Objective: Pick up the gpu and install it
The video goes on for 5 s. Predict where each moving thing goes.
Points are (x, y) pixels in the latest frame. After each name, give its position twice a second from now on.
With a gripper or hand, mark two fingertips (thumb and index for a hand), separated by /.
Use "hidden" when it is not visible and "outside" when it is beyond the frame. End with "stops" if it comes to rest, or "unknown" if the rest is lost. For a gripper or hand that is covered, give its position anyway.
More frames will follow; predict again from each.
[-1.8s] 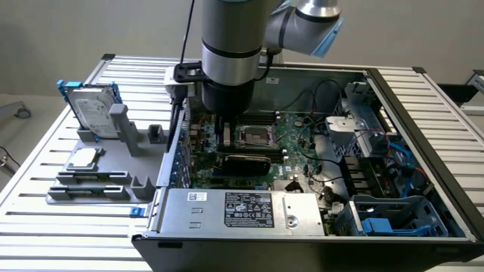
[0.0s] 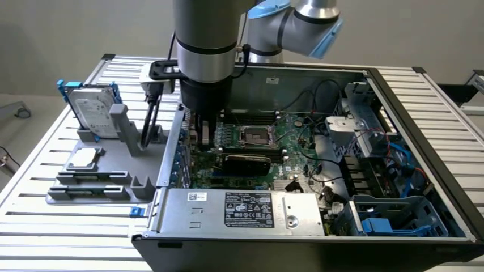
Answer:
gripper: (205, 147)/(205, 148) (204, 145)/(204, 146) (203, 144)/(203, 145) (201, 144)/(201, 144) (199, 145)/(199, 145) (196, 146)/(196, 146) (195, 146)/(195, 146) (196, 142)/(196, 142) stops

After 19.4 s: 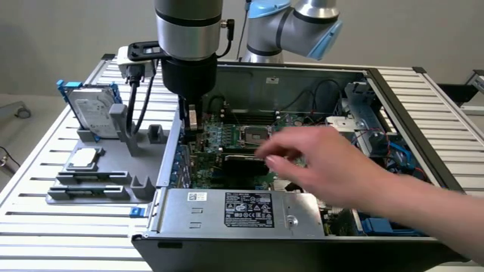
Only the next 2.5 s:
human hand: (268, 160)/(256, 154) (228, 161)/(211, 147) (213, 163)/(190, 145) (213, 165)/(186, 144) (215, 167)/(187, 145) (216, 168)/(188, 146)

